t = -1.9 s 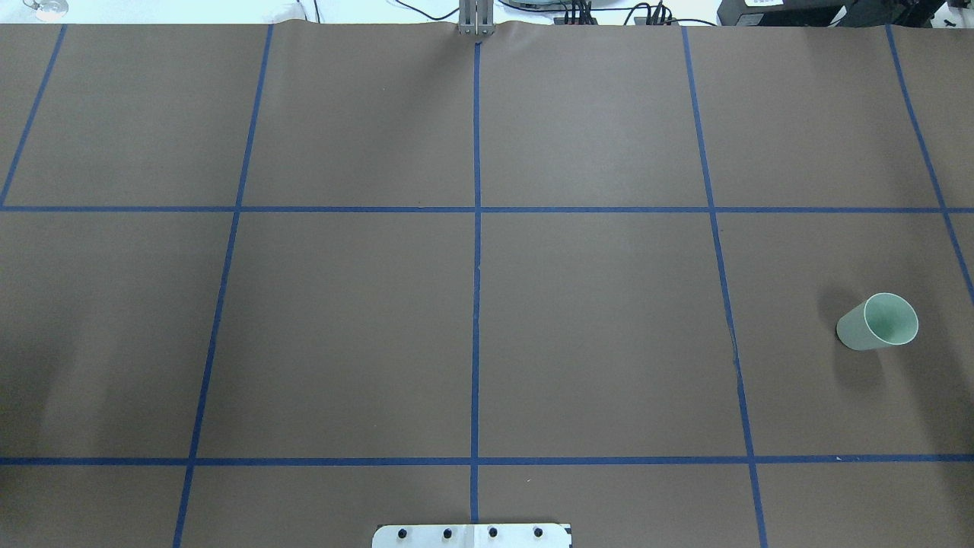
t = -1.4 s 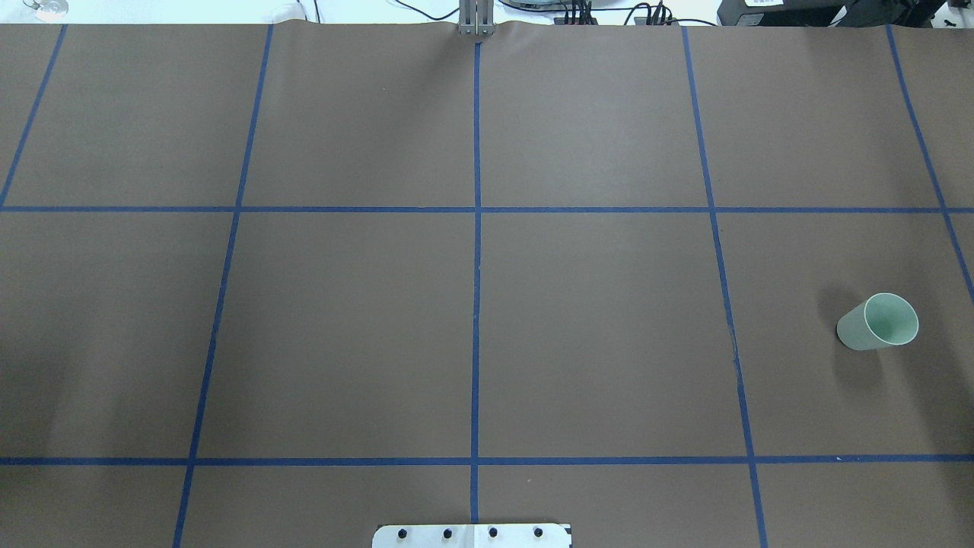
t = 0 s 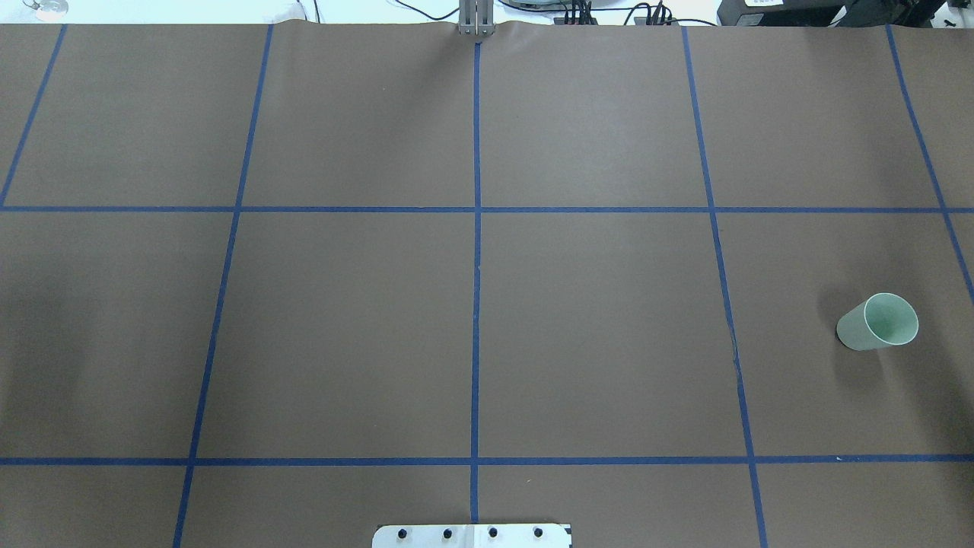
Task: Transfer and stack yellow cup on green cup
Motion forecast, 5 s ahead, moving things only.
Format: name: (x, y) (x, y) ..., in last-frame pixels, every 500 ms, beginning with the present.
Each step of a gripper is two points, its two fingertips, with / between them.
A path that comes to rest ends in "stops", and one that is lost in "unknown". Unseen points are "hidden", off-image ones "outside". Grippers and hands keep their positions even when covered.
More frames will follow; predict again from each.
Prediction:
yellow cup: hidden hidden hidden hidden hidden hidden hidden (43, 21) (109, 59) (241, 135) (360, 196)
robot's left gripper: outside outside outside outside outside outside outside (59, 16)/(83, 40) (179, 81)/(187, 122) (320, 183)/(316, 230) (399, 203)/(398, 249)
robot's right gripper: outside outside outside outside outside outside outside outside outside (972, 160)/outside (828, 126)/(879, 140)

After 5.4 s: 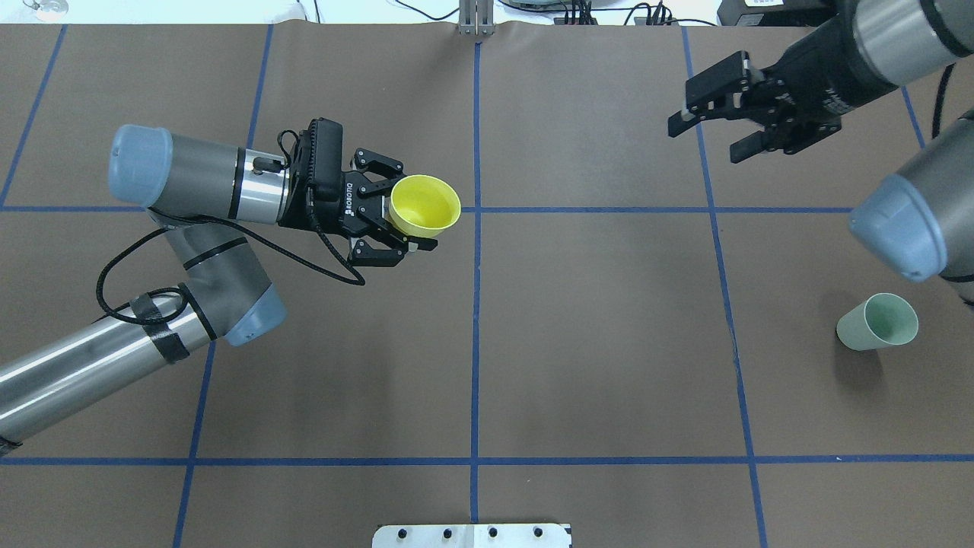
yellow cup: (425, 207) (452, 207) (461, 215) (464, 223) (467, 231) (465, 230) (463, 229) (466, 229) (487, 230) (537, 199) (657, 135)
robot's left gripper: (436, 201)/(437, 247) (463, 200)/(465, 246) (473, 208)/(474, 254) (477, 215)/(478, 262) (480, 222)/(480, 269) (481, 221)/(482, 268) (481, 222)/(482, 269) (480, 219)/(481, 271) (473, 204)/(478, 266) (470, 197)/(478, 258) (465, 186)/(476, 247)
robot's right gripper: (672, 132)/(730, 155) (540, 191)/(604, 209) (495, 213)/(560, 226) (474, 212)/(540, 222) (465, 215)/(529, 225) (459, 224)/(521, 233) (472, 233)/(499, 236) (485, 236)/(490, 236) (512, 239)/(515, 240) (564, 203)/(567, 203) (667, 134)/(670, 135)

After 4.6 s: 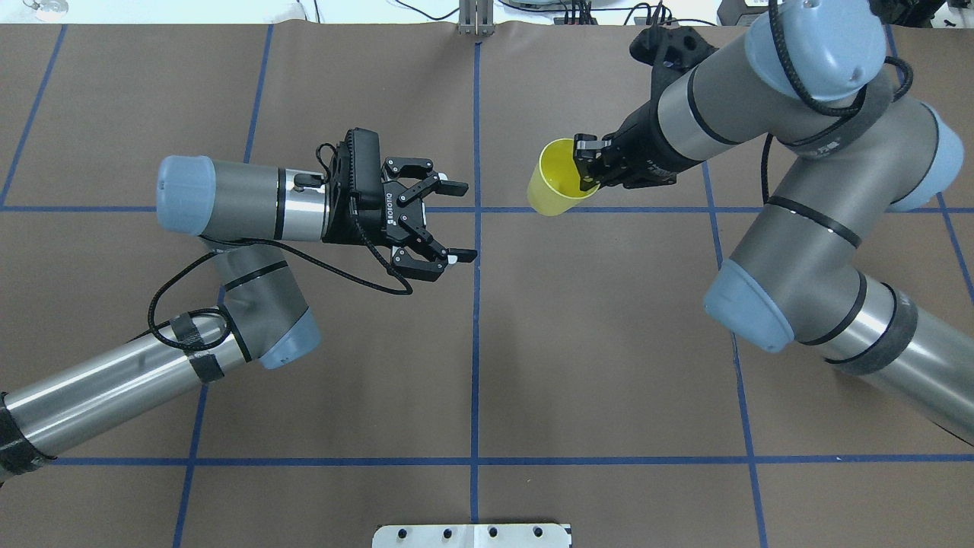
yellow cup: (563, 177) (684, 123) (788, 94) (871, 103) (922, 135) (934, 154) (937, 160) (940, 184) (938, 253) (930, 296) (924, 303)
robot's left gripper: (469, 195)/(477, 257) (463, 182)/(476, 242) (437, 150)/(462, 199) (345, 100)/(380, 138) (219, 78)/(261, 114) (89, 61)/(142, 98) outside/(20, 105) outside outside outside outside
robot's right gripper: (583, 187)/(586, 188) (697, 124)/(700, 125) (814, 98)/(817, 98) (901, 100)/(904, 100) (950, 136)/(953, 136) (965, 157)/(969, 157) (967, 161)/(970, 161) (970, 188)/(972, 188) outside (958, 302)/(961, 302) (954, 305)/(957, 305)

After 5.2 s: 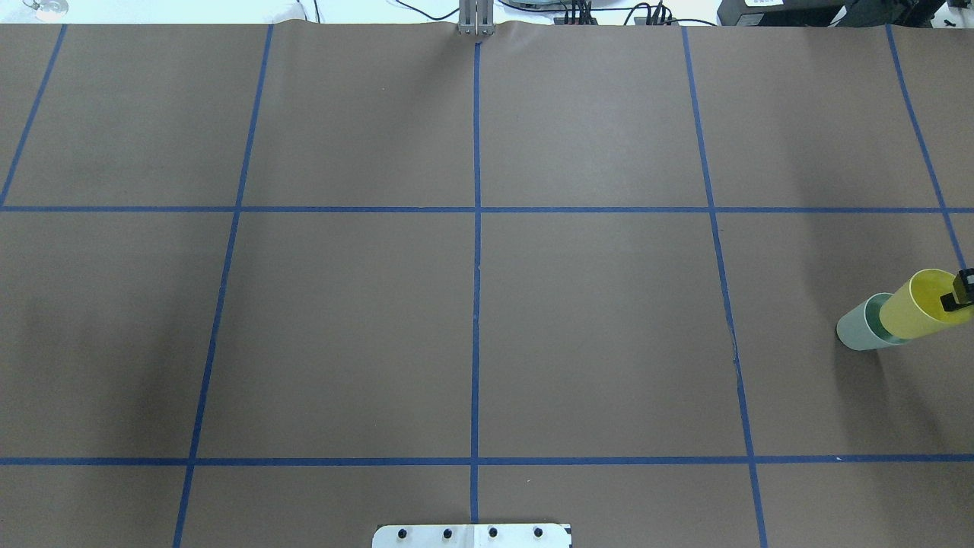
yellow cup: (922, 304) (896, 315) (887, 318) stops
robot's right gripper: (950, 306)/(953, 306) (942, 305)/(947, 305) (919, 297)/(965, 296) (941, 274)/outside outside outside outside stops

